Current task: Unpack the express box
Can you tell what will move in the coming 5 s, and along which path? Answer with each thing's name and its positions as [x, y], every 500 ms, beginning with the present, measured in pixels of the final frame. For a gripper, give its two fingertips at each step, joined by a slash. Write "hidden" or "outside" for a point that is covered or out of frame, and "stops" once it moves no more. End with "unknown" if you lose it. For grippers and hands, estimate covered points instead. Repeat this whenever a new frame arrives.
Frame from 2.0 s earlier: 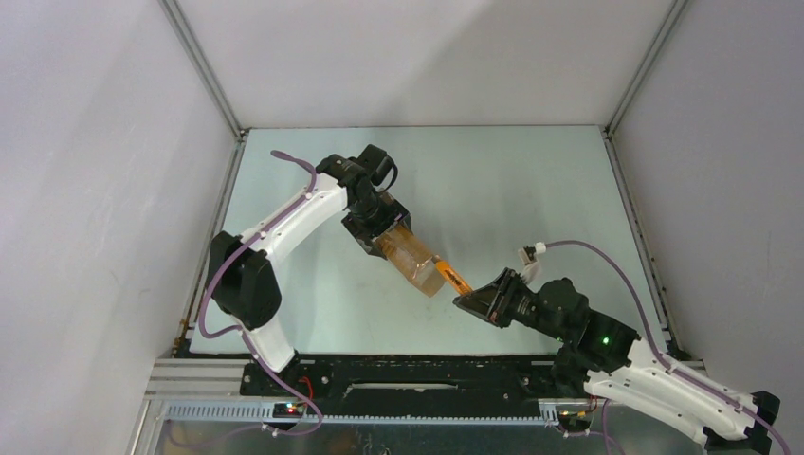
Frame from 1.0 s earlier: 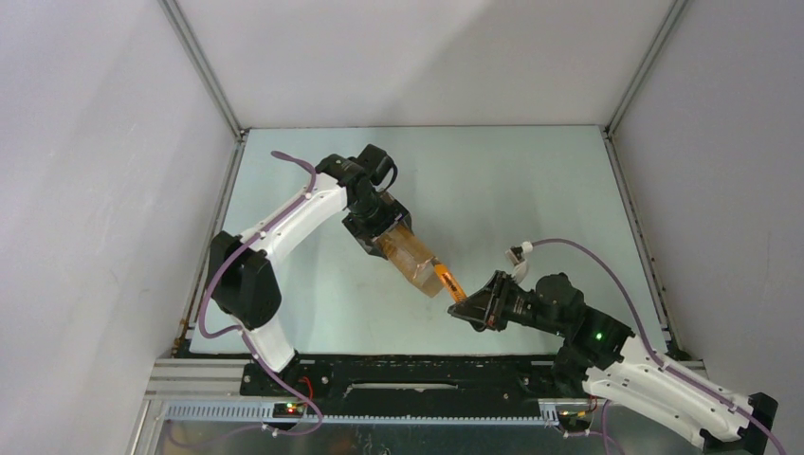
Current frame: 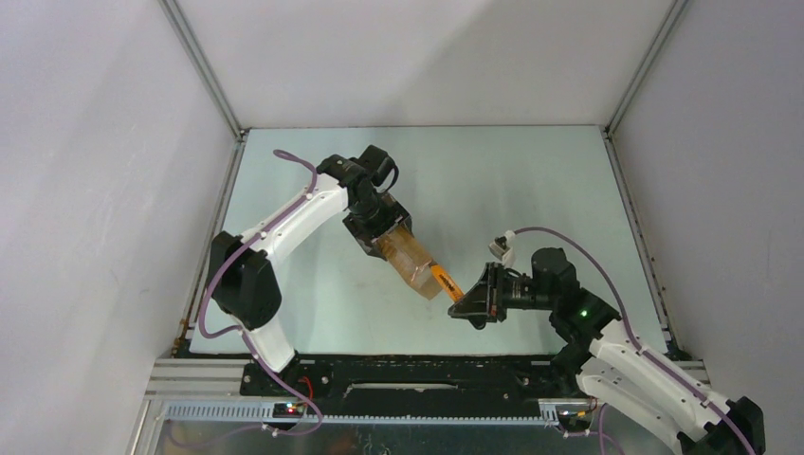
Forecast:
orange utility knife: [456, 294] [459, 292] [466, 285] [467, 279] [466, 274] [463, 274] [462, 278] [460, 280] [457, 286] [456, 290] [454, 294]
robot's right gripper: [449, 311]/[450, 313] [455, 306]/[457, 308] [463, 298]/[464, 300] [463, 290]/[465, 292] [461, 284]/[463, 286] [459, 287]/[460, 289] [459, 292]/[461, 294] [458, 294]/[459, 296] [455, 298]/[456, 300] [452, 305]/[453, 306] [450, 311]/[452, 312]

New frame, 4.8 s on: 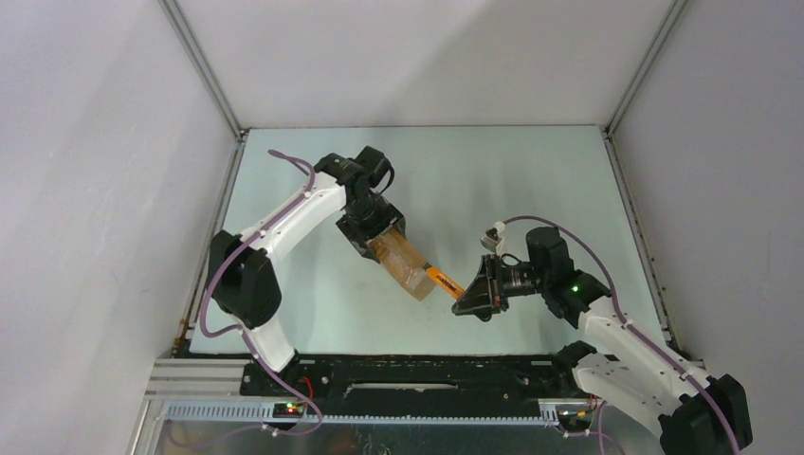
orange utility knife: [456, 292] [451, 298] [451, 302] [464, 300] [460, 274] [454, 262] [454, 254] [451, 247] [442, 235] [439, 227] [438, 225]
robot's left gripper: [379, 259]/[402, 240] [379, 259]/[402, 240] [380, 259]/[402, 240] [373, 250]/[406, 228] [392, 224]/[422, 211] [432, 233]/[451, 227] [450, 222]/[450, 221] [436, 218]/[436, 217] [420, 209]/[421, 209] [413, 202]/[413, 201] [414, 201]/[414, 201]
robot's right gripper: [452, 309]/[454, 310] [445, 318]/[447, 319] [442, 323]/[444, 324] [458, 321]/[459, 322] [451, 297]/[452, 297] [442, 281]/[443, 281] [440, 265]/[443, 267] [444, 243]/[448, 250] [433, 244]/[435, 250] [430, 237]/[431, 243] [429, 231]/[430, 238]

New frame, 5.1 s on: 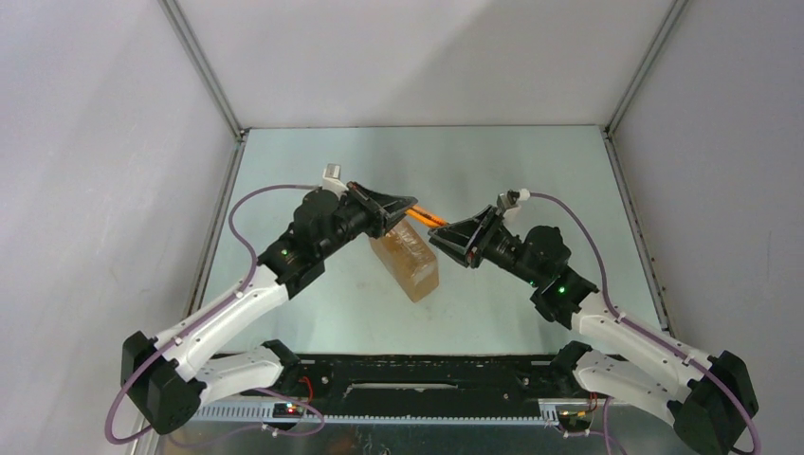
taped cardboard box: [402, 253] [402, 253] [402, 253] [402, 253] [403, 254] [403, 255] [406, 250] [412, 240] stops
orange utility knife: [438, 225] [457, 237] [475, 250] [490, 262] [489, 272] [488, 282] [484, 278] [478, 263] stops
robot's left gripper: [414, 201]/[414, 200] [414, 198]/[414, 198] [397, 222]/[416, 197] [367, 251]/[399, 228] [386, 253]/[421, 233] [392, 263]/[425, 245] [398, 257]/[421, 239] [408, 253]/[428, 232] stops
robot's right gripper: [430, 229]/[431, 236] [434, 225]/[434, 230] [453, 230]/[454, 232] [489, 276]/[490, 279] [486, 291]/[488, 294] [482, 292]/[485, 295] [476, 282]/[479, 284] [473, 263]/[475, 266] stops

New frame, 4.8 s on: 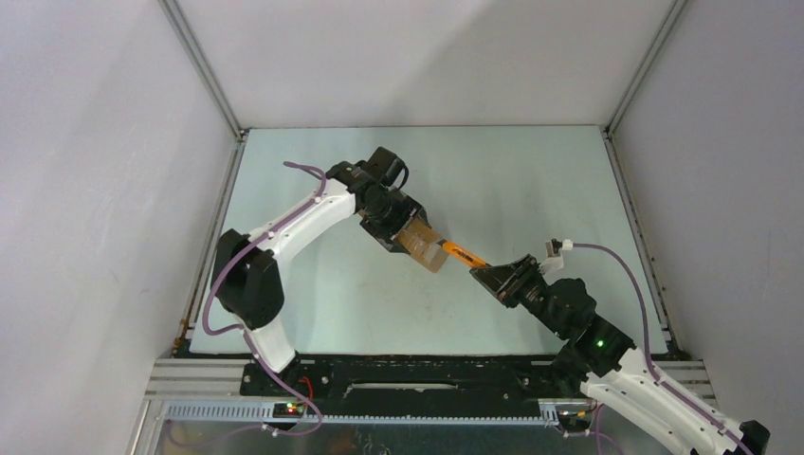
robot's right gripper: [472, 269]/[474, 271] [471, 268]/[473, 270] [471, 268]/[472, 270] [470, 268]/[472, 270] [470, 267]/[471, 270] [469, 268]/[471, 270] [466, 268]/[468, 270] [461, 270]/[463, 272] [460, 270]/[462, 271] [459, 278]/[461, 279] [458, 281]/[460, 282]

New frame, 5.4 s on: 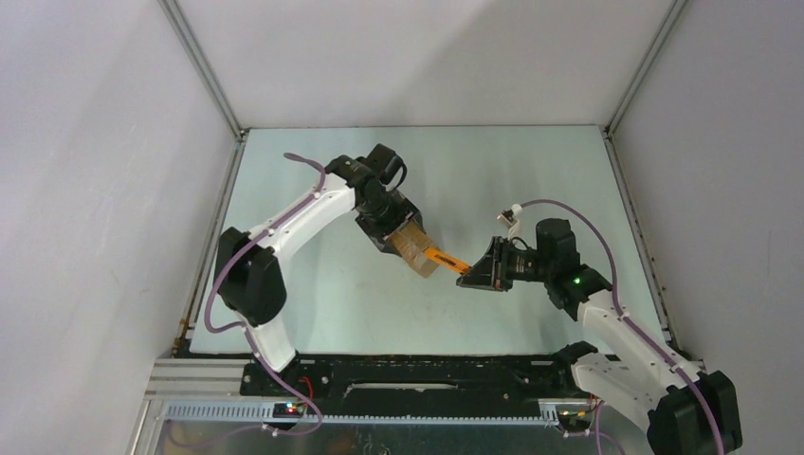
orange utility knife: [460, 266] [456, 269] [456, 272] [450, 276] [449, 279] [450, 278] [446, 280] stops
robot's right gripper: [458, 281]/[460, 282] [455, 283]/[457, 284] [455, 286]/[457, 287] [453, 290]/[455, 291] [450, 293]/[451, 294] [451, 295]/[453, 297] [445, 297]/[446, 299] stops

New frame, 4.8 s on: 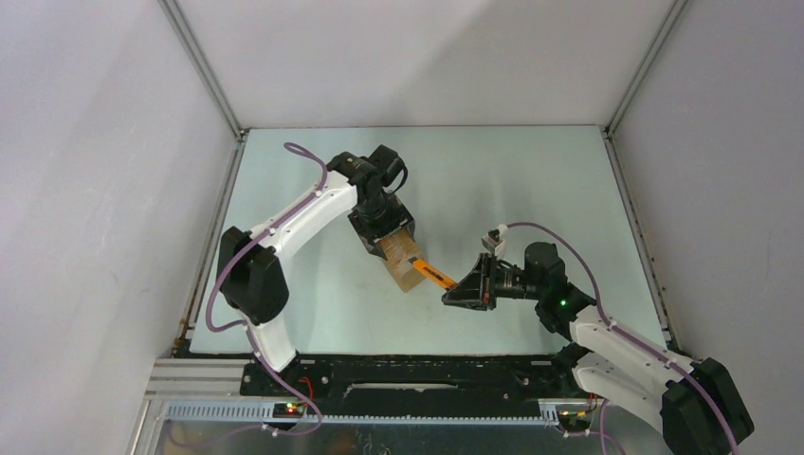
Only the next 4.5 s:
orange utility knife: [443, 282] [442, 282] [440, 282] [447, 279] [459, 273] [460, 259] [449, 225] [443, 222] stops
robot's left gripper: [387, 257]/[411, 242] [387, 257]/[411, 242] [388, 257]/[411, 242] [388, 257]/[411, 242] [383, 256]/[417, 237] [379, 220]/[413, 203] [411, 220]/[439, 215] [423, 218]/[448, 216] [429, 218]/[443, 217] [419, 209]/[432, 209]
robot's right gripper: [442, 296]/[444, 298] [441, 297]/[443, 298] [434, 296]/[436, 298] [435, 295]/[436, 297] [453, 294]/[454, 295] [454, 274]/[455, 275] [440, 242]/[440, 243] [434, 240]/[434, 241] stops

